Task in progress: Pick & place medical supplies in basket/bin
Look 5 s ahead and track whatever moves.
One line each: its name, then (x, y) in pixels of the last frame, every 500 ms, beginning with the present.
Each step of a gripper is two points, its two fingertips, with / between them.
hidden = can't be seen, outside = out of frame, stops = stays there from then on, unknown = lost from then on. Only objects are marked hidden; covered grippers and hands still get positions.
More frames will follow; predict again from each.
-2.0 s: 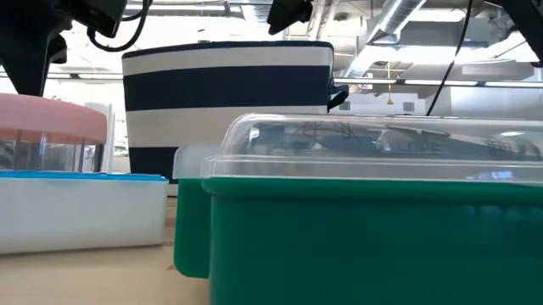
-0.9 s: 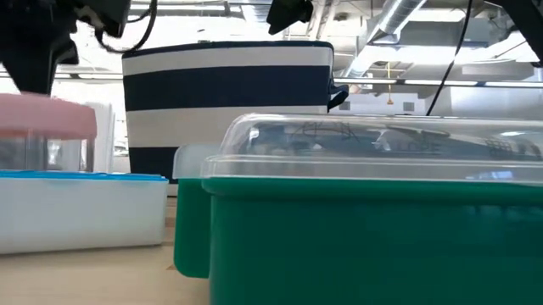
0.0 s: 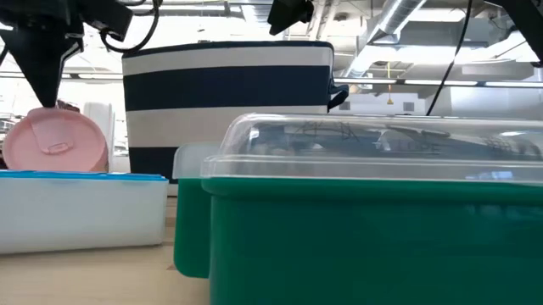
clear jar with pink lid: (55, 158) (55, 169) (57, 169) (55, 169) (55, 169) (56, 169) (56, 169) (60, 168) (89, 149) (146, 57) (194, 21)
robot's left gripper: (48, 106)/(48, 106) (62, 111)/(62, 111) (31, 116)/(30, 116) outside outside outside outside outside (39, 89)/(39, 89) outside outside
robot's right gripper: (267, 27)/(268, 36) (267, 27)/(268, 36) (267, 28)/(268, 37) (265, 27)/(266, 36) (263, 26)/(264, 35) (260, 24)/(261, 33) (260, 25)/(262, 34) (260, 25)/(262, 34) (260, 25)/(262, 34) (274, 50)/(276, 61) (277, 46)/(278, 60)

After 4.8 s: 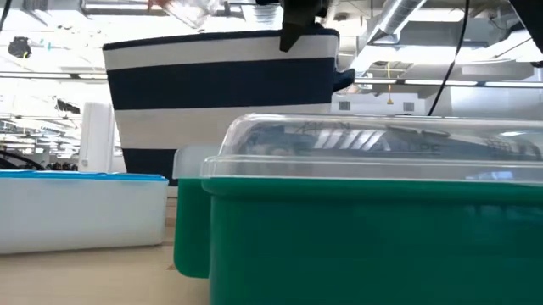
clear jar with pink lid: (181, 3) (214, 49) hidden hidden hidden hidden hidden hidden hidden hidden hidden
navy and white striped basket: (223, 114) (237, 108) (238, 109) (229, 102) (222, 112) stops
robot's left gripper: outside outside (216, 81)/(216, 81) (203, 118)/(204, 118) (204, 114)/(206, 114) (223, 7)/(225, 2) outside outside outside outside outside
robot's right gripper: (280, 54)/(281, 67) (266, 28)/(268, 42) outside outside outside outside outside outside outside stops

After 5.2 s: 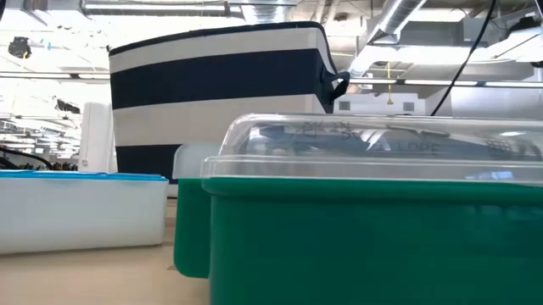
navy and white striped basket: (222, 112) (222, 112) (222, 112) (222, 112) (224, 110) (231, 103) (230, 108) (230, 112) stops
robot's left gripper: outside outside outside (201, 20)/(201, 20) (221, 110)/(221, 110) (228, 158)/(228, 158) (227, 159)/(225, 157) (237, 112)/(236, 109) (223, 4)/outside outside (144, 4)/outside
robot's right gripper: outside outside outside outside outside outside outside outside outside outside outside/(264, 9)

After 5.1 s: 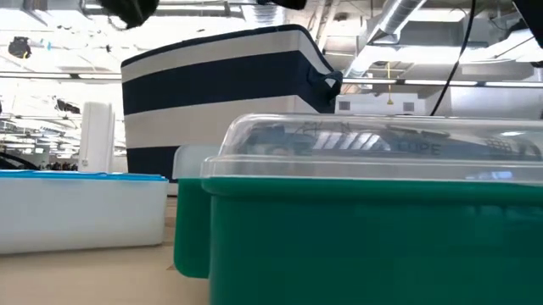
navy and white striped basket: (230, 114) (230, 113) (231, 112) (223, 111) (216, 113) stops
robot's left gripper: (142, 26)/(129, 16) (143, 47)/(133, 40) (144, 45)/(134, 37) (139, 44)/(128, 36) (139, 44)/(128, 36) (138, 26)/(125, 14) outside outside outside outside outside
robot's right gripper: outside/(256, 5) outside (228, 58)/(230, 69) (241, 18)/(234, 34) outside/(259, 9) outside/(216, 8) (248, 133)/(218, 132) (237, 182)/(212, 177) (255, 217)/(232, 210) (262, 116)/(248, 112) outside

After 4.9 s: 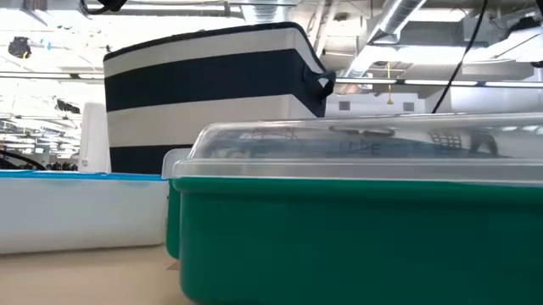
robot's left gripper: outside outside outside outside outside (126, 7)/outside (127, 7)/outside (132, 16)/(121, 1) (132, 33)/(118, 16) (147, 32)/(132, 18) (156, 31)/(143, 17)
robot's right gripper: outside (247, 72)/(250, 75) (250, 147)/(249, 146) (252, 154)/(248, 148) (254, 89)/(249, 80) (260, 8)/(255, 3) outside outside outside outside/(496, 65) outside

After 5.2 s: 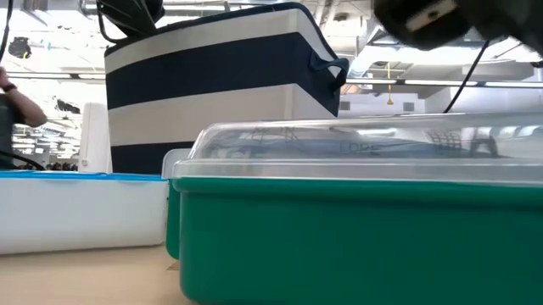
green box with clear lid: (363, 211) (363, 211) (363, 211) (363, 211) (363, 211) (363, 204) (381, 202) (387, 201) (391, 198) (395, 195) (339, 205)
robot's right gripper: outside outside outside/(504, 105) outside/(475, 128) outside/(504, 115) outside/(489, 186) outside/(486, 131) (532, 167)/(461, 148) (517, 186)/(451, 168) (537, 191)/(469, 174) (516, 223)/(443, 196)

